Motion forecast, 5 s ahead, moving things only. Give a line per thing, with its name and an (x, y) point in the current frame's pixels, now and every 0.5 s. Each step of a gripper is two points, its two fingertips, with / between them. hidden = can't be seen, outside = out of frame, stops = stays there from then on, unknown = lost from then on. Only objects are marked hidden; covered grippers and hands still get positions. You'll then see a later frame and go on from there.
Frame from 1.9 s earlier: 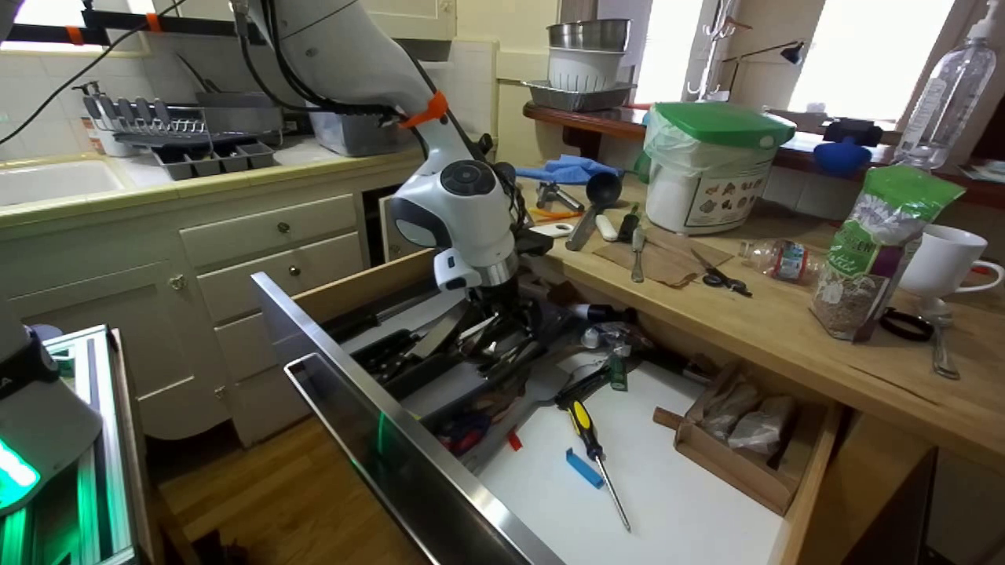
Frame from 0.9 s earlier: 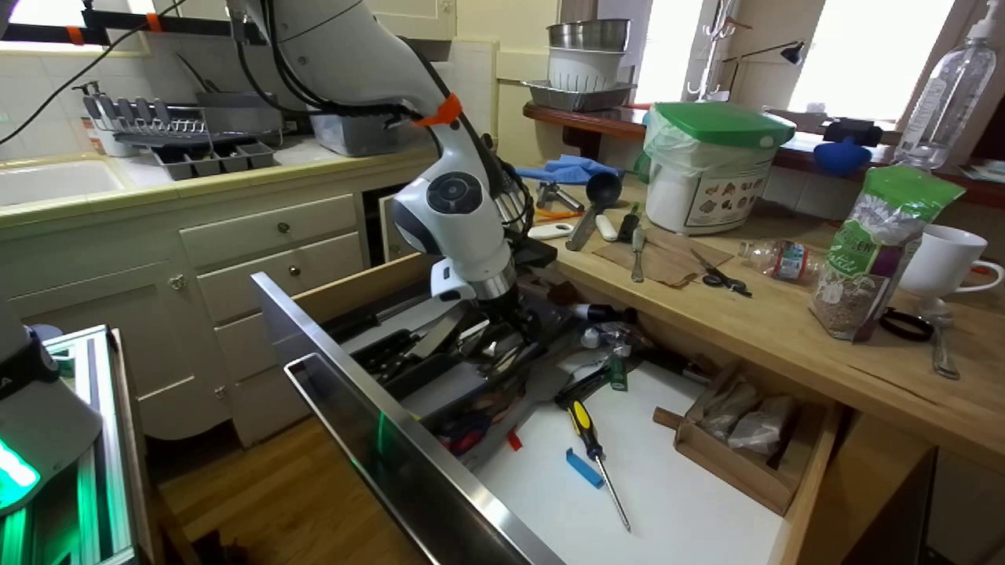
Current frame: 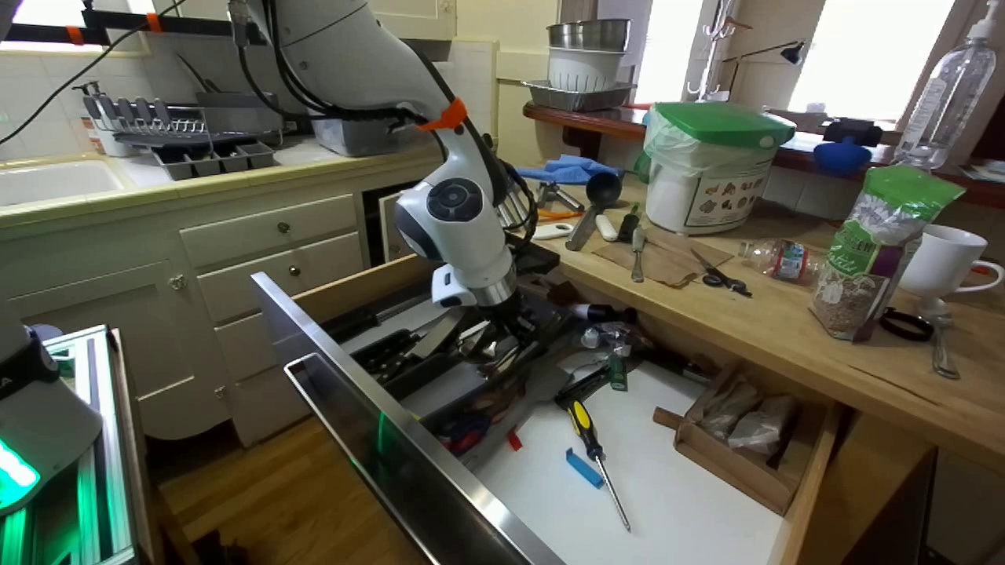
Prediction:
gripper: (505, 334)/(524, 345) (512, 339)/(522, 344) (512, 340)/(522, 346) (514, 342)/(521, 345) (514, 341)/(522, 346) (517, 343)/(521, 345) (512, 339)/(516, 342) (506, 335)/(510, 338) (501, 333)/(505, 335) (500, 336)/(504, 338) (505, 338)/(513, 341)

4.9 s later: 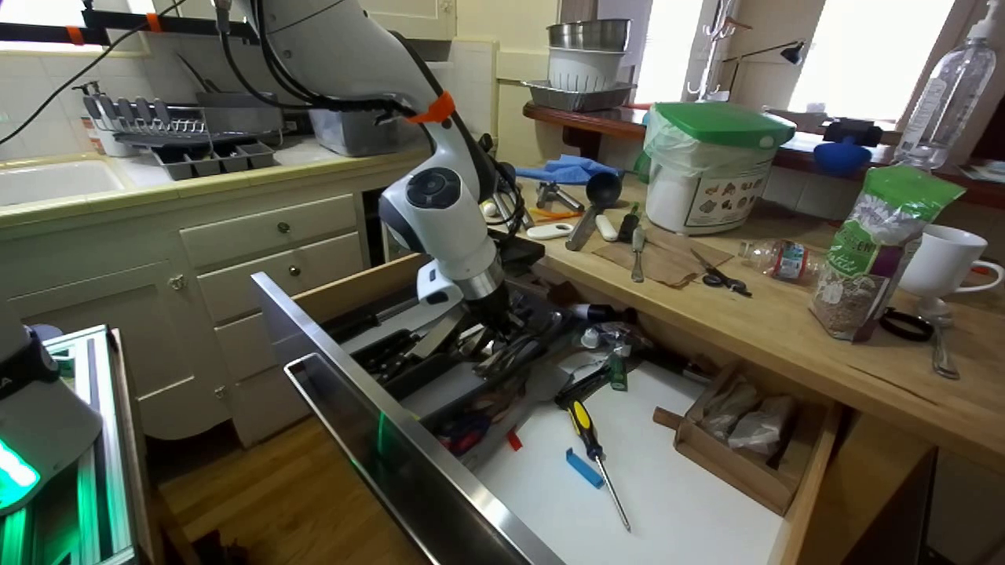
gripper: (504, 338)/(508, 340) (508, 330)/(528, 337) (520, 316)/(538, 319) (517, 323)/(530, 325) (514, 326)/(523, 329) (512, 327)/(522, 330) (512, 331)/(522, 334) (515, 329)/(527, 333) (512, 330)/(523, 334) stops

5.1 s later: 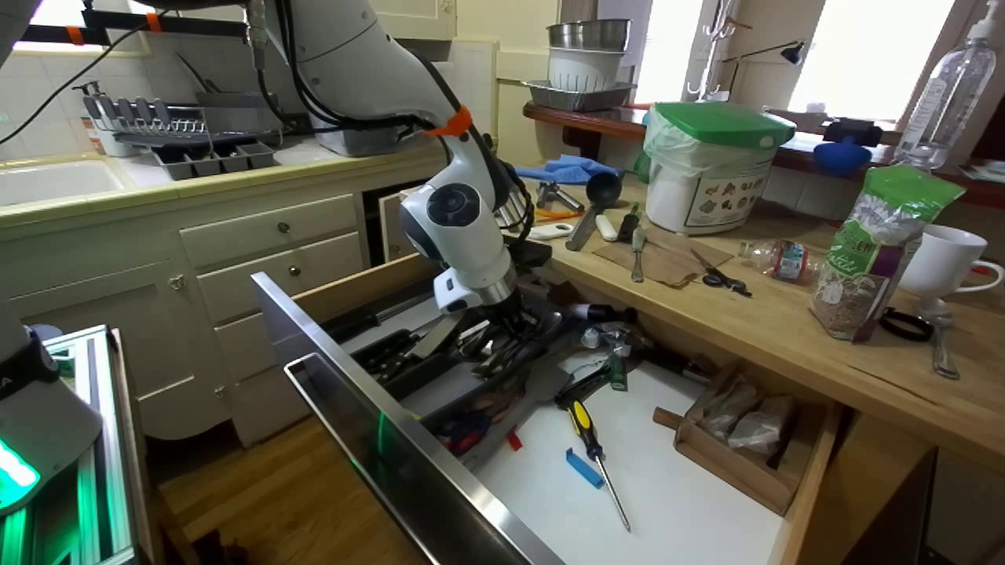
silver fork: (512, 348) (506, 342) (500, 335) (476, 331) (439, 327) (424, 321) (429, 316) (435, 311) (451, 309) (475, 308) (502, 312)
gripper: (514, 335)/(519, 337) (514, 330)/(517, 332) (501, 318)/(505, 320) (465, 311)/(469, 312) (427, 305)/(432, 305) (405, 306)/(411, 305) (426, 295)/(431, 295) (435, 315)/(438, 314) (436, 316)/(439, 314) (451, 316)/(453, 315) (496, 318)/(495, 316)

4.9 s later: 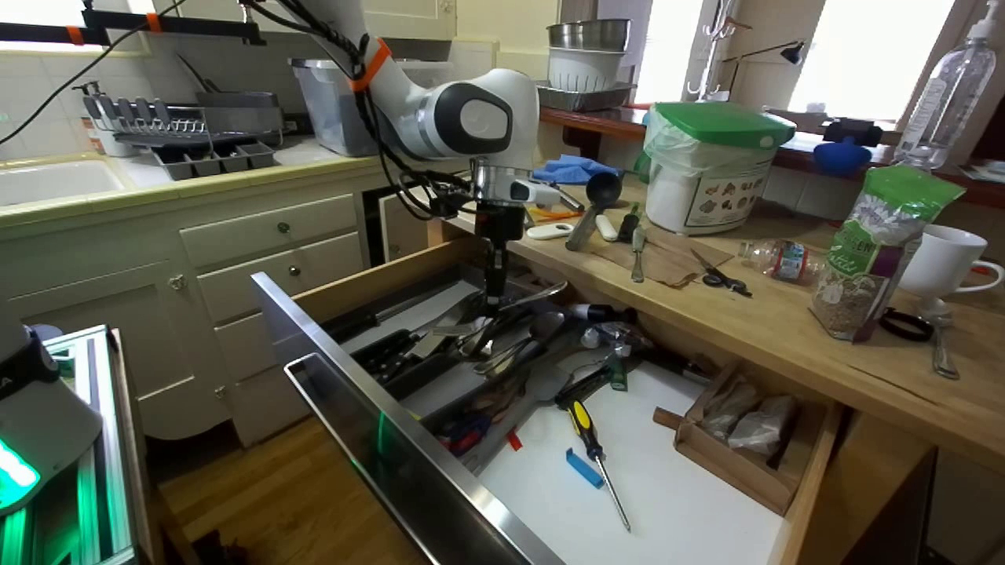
silver fork: (501, 311) (507, 317) (510, 320) (512, 332) (517, 333) (508, 334) stops
gripper: (492, 317)/(491, 315) (503, 325)/(501, 323) (504, 324)/(502, 322) (512, 333)/(509, 332) (517, 332)/(514, 331) (507, 334)/(504, 333) stops

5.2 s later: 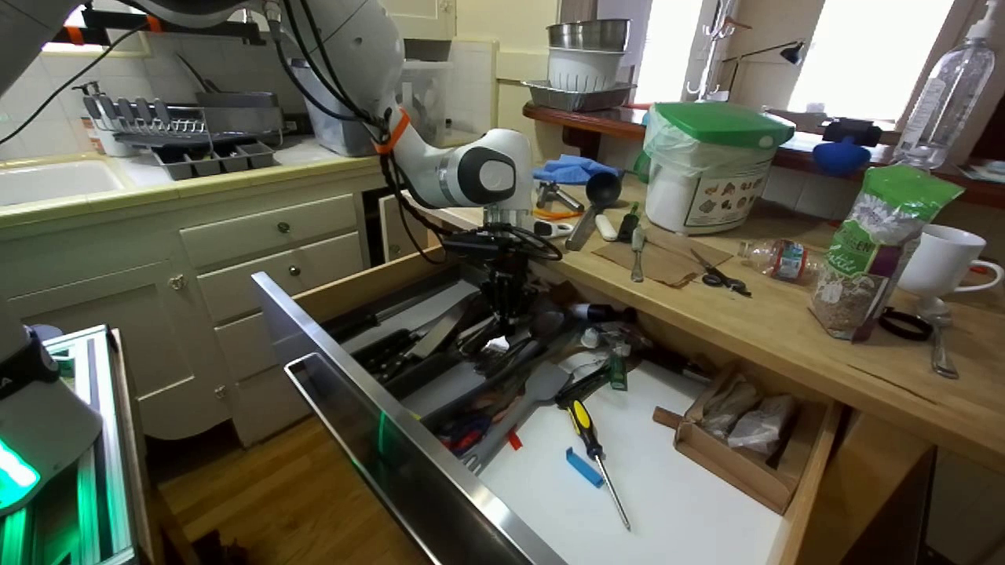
silver fork: (509, 336) (508, 336) (503, 332) (495, 325) (484, 319) (487, 321) (493, 327) (495, 332) stops
gripper: (510, 335)/(507, 334) (509, 333)/(505, 332) (506, 331)/(502, 330) (492, 321)/(489, 320) (482, 317)/(479, 316) (488, 321)/(485, 320) (492, 327)/(489, 326) (494, 332)/(492, 331) (497, 332)/(490, 330) (504, 329)/(481, 320) (479, 300)/(459, 292)

